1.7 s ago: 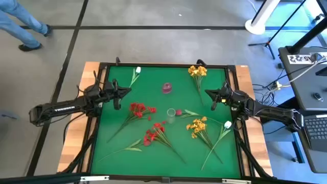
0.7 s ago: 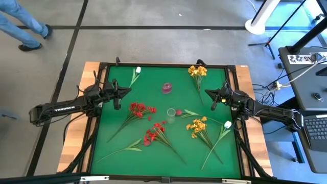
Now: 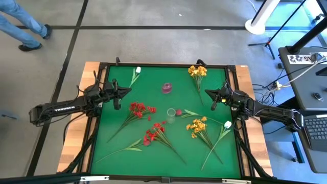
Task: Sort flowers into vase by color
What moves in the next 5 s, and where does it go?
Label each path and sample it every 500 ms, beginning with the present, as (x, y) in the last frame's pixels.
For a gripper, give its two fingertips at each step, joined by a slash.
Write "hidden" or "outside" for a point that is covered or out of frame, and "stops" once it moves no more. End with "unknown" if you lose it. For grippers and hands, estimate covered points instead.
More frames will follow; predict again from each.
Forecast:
robot's left gripper: (131, 90)/(131, 90) (131, 90)/(131, 90) (131, 90)/(131, 90) (131, 90)/(131, 90) (131, 90)/(131, 90) (131, 90)/(131, 90) (132, 90)/(132, 90) (130, 89)/(131, 90) (130, 82)/(131, 83) (130, 80)/(131, 81) (132, 85)/(134, 86)

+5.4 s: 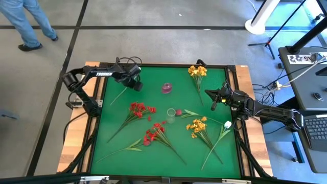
white tulip: (128, 85) (128, 85) (128, 85) (128, 85) (128, 85) (135, 86) (149, 89) (164, 92) (173, 95) (174, 100) (169, 105)
robot's left gripper: (132, 86)/(133, 87) (132, 84)/(134, 85) (126, 80)/(130, 84) (125, 82)/(131, 85) (124, 86)/(128, 88) (135, 79)/(135, 79) (161, 88)/(161, 88) (173, 99)/(173, 99) (173, 102)/(173, 102) (173, 104)/(173, 105) (169, 103)/(171, 111)

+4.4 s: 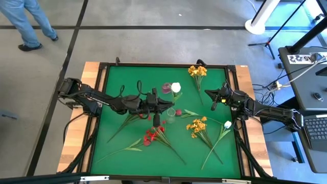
white tulip: (175, 99) (170, 104) (165, 108) (162, 111) stops
robot's left gripper: (173, 104)/(173, 105) (170, 103)/(171, 110) (161, 103)/(163, 113) (145, 101)/(147, 112) (139, 108)/(141, 120) (135, 109)/(138, 118) (135, 108)/(138, 117) (134, 107)/(138, 114) stops
robot's right gripper: (205, 91)/(205, 91) (205, 91)/(205, 91) (205, 91)/(205, 91) (205, 92)/(205, 92) (203, 97)/(203, 97) (219, 88)/(219, 88) (218, 104)/(218, 104) (216, 118)/(216, 117) (223, 137)/(224, 137) (216, 139)/(224, 138) (217, 140)/(222, 140)

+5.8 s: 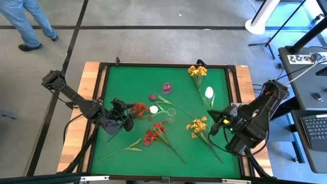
white tulip: (162, 111) (162, 111) (162, 111) (162, 111) (162, 111) (162, 111) (162, 111) (162, 111) (165, 104) (170, 92) (173, 91)
white tulip: (211, 111) (203, 95) (170, 105) (175, 103) (178, 102) (177, 103) (178, 105) (179, 103) (179, 99) (178, 93) (175, 90)
clear glass vase: (171, 116) (171, 116) (171, 116) (171, 116) (171, 116) (171, 116) (171, 116) (171, 116) (172, 114) (173, 112) (173, 108)
robot's right gripper: (208, 111)/(208, 110) (203, 88)/(203, 88) (172, 102)/(172, 102) (180, 101)/(180, 101) (174, 103)/(174, 102) (176, 106)/(178, 96) (185, 104)/(188, 90) (204, 93)/(212, 83) (199, 96)/(206, 90) (184, 94)/(187, 87) (182, 96)/(186, 88)

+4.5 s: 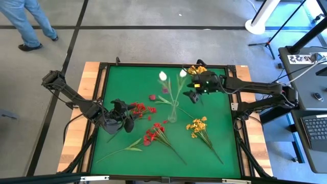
white tulip: (170, 92) (173, 91) (175, 91) (176, 90) (175, 89) (175, 88) (174, 80) (165, 80) (164, 86) (163, 92) (161, 96)
white tulip: (178, 93) (175, 90) (178, 91) (179, 90) (178, 89) (177, 87) (176, 80) (166, 80) (165, 85) (164, 90) (163, 94)
clear glass vase: (173, 112) (173, 108) (177, 107) (180, 106) (182, 105) (184, 103) (186, 97) (180, 101) (178, 105) (176, 109) (173, 111)
robot's left gripper: (136, 107)/(141, 114) (136, 107)/(141, 114) (136, 107)/(141, 114) (136, 108)/(140, 115) (136, 109)/(140, 116) (136, 109)/(140, 116) (136, 109)/(140, 116) (136, 108)/(141, 115) (140, 107)/(144, 114) (161, 110)/(163, 119) (167, 101)/(169, 110)
robot's right gripper: (184, 94)/(187, 87) (182, 96)/(186, 88) (181, 101)/(186, 95) (175, 103)/(181, 99) (174, 101)/(180, 98) (176, 98)/(180, 96) (180, 90)/(183, 88) (175, 98)/(178, 94) (175, 105)/(177, 100) (171, 109)/(173, 104) (170, 112)/(171, 106)

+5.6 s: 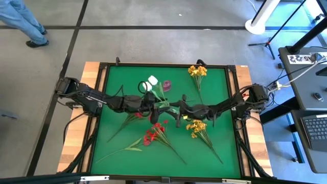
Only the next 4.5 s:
white tulip: (159, 100) (156, 97) (154, 96) (153, 96) (152, 96) (156, 96) (163, 96) (168, 96) (173, 98) (173, 97)
white tulip: (161, 96) (157, 95) (154, 95) (153, 95) (153, 95) (158, 95) (169, 95) (174, 102) (174, 108) (173, 108)
robot's left gripper: (167, 100)/(169, 108) (167, 101)/(169, 109) (162, 101)/(165, 109) (161, 101)/(164, 108) (162, 103)/(164, 108) (162, 105)/(163, 106) stops

